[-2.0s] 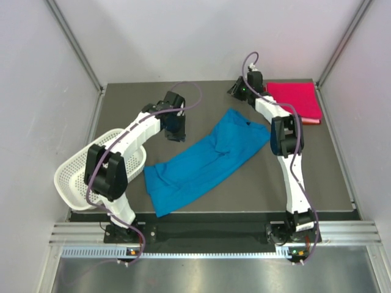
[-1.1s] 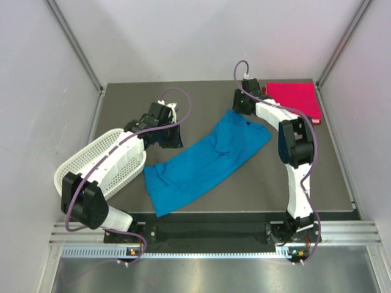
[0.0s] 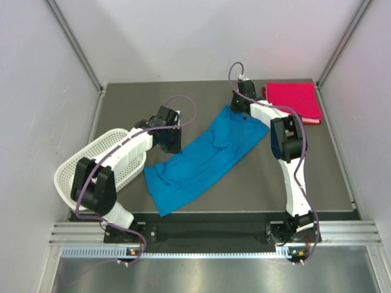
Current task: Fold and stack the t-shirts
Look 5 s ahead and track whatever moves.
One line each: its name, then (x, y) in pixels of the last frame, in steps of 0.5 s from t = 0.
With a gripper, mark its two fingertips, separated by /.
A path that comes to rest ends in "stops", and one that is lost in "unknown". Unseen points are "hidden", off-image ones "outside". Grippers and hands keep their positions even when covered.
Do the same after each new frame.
blue t-shirt: (205, 159) (202, 151) (200, 144) (200, 145) (200, 145) (200, 145) (200, 145) (204, 144) (211, 144) (216, 143) (216, 143)
robot's left gripper: (178, 152)/(181, 152) (181, 143)/(184, 143) (181, 138)/(184, 138) (179, 141)/(182, 141) (187, 187)/(194, 190) (191, 195)/(197, 199) (188, 196)/(192, 199) (193, 198)/(193, 198) (216, 196)/(216, 196) (243, 195)/(244, 195) (217, 157)/(218, 157)
robot's right gripper: (230, 109)/(230, 109) (224, 91)/(224, 91) (222, 84)/(224, 84) (231, 74)/(242, 78) (250, 90)/(257, 94) (259, 105)/(263, 109) (255, 108)/(259, 111) (256, 106)/(256, 106) (254, 96)/(254, 96) (254, 92)/(255, 93) (260, 88)/(267, 92)

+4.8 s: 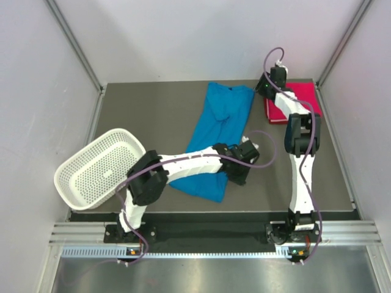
blue t-shirt: (216, 143) (216, 143) (216, 143) (216, 143) (216, 143) (216, 143) (221, 148) (223, 151) stops
robot's left gripper: (241, 183)/(243, 184) (177, 144)/(179, 144) (177, 157)/(180, 157) (177, 159)/(180, 159) (176, 162)/(180, 162) (176, 163)/(180, 163) (182, 182)/(188, 182) (188, 203)/(194, 202) (190, 202)/(195, 202) (196, 209)/(196, 209) (197, 204)/(197, 204)
robot's right gripper: (254, 89)/(260, 92) (255, 108)/(264, 113) (224, 178)/(234, 182) (214, 193)/(222, 197) (218, 196)/(225, 199) (222, 198)/(222, 198) (239, 204)/(239, 204) (248, 207)/(248, 207) (249, 209)/(249, 209) stops

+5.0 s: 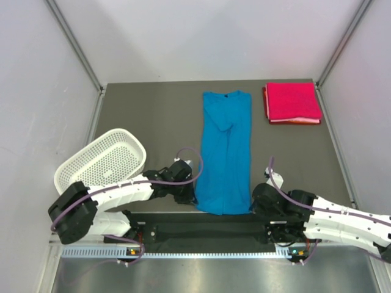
blue t-shirt: (225, 153) (226, 141) (226, 133) (225, 130) (225, 129) (225, 129) stops
robot's left gripper: (197, 204)/(197, 204) (204, 168)/(204, 168) (205, 139)/(205, 139) (204, 131)/(204, 131) (205, 129)/(205, 129) (205, 128)/(205, 128) (204, 124)/(204, 124) (204, 122)/(204, 122) (193, 116)/(196, 115) (203, 129)/(204, 129) (208, 120)/(209, 120)
robot's right gripper: (251, 208)/(251, 208) (253, 174)/(253, 174) (252, 146)/(252, 146) (249, 132)/(249, 132) (249, 129)/(249, 129) (249, 128)/(249, 128) (249, 127)/(249, 127) (249, 125)/(249, 125) (249, 120)/(254, 120) (241, 131)/(243, 131) (240, 132)/(242, 132)

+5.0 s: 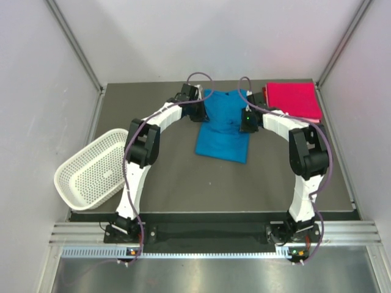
robot's left gripper: (208, 120)/(208, 120) (199, 118)/(203, 117) (195, 134)/(200, 133) (197, 146)/(202, 145) (200, 158)/(200, 158) (194, 163)/(199, 162) (198, 137)/(202, 136) (199, 137)/(202, 137) (200, 136)/(203, 136) (198, 127)/(202, 126) (198, 129)/(202, 128)
robot's right gripper: (240, 131)/(242, 131) (248, 127)/(251, 128) (247, 141)/(254, 142) (245, 158)/(251, 160) (249, 161)/(249, 161) (254, 168)/(256, 169) (245, 154)/(252, 155) (244, 157)/(248, 157) (245, 158)/(248, 159) (245, 130)/(251, 131) (243, 133)/(248, 133)

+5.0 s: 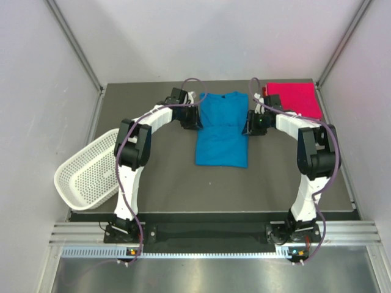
robot's left gripper: (198, 129)/(202, 128) (196, 130)/(201, 129) (202, 130)/(202, 130) (204, 129)/(204, 129) (204, 128)/(204, 128) stops

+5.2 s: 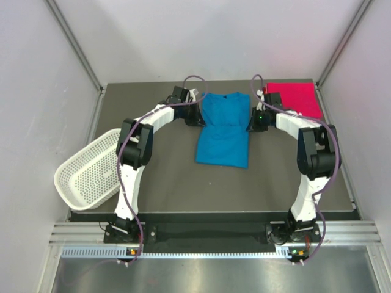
blue t-shirt: (224, 130) (224, 130) (224, 130) (224, 130) (224, 130) (224, 130) (224, 130) (225, 130) (228, 132) (230, 141) (227, 143)
robot's left gripper: (206, 125)/(206, 125) (204, 126)/(205, 126) (197, 125)/(201, 124) (201, 146)/(205, 145) (199, 153)/(204, 153) (193, 158)/(200, 156) (195, 161)/(201, 158) (199, 162)/(201, 161) (203, 159)/(203, 159) (208, 166)/(208, 166) (205, 156)/(205, 156)
robot's right gripper: (247, 130)/(247, 130) (248, 131)/(249, 131) (251, 132)/(256, 133) (243, 156)/(247, 157) (247, 163)/(251, 165) (249, 166)/(253, 171) (241, 165)/(244, 170) (244, 164)/(246, 167) (254, 166)/(254, 166) (260, 177)/(260, 177) (257, 166)/(257, 166)

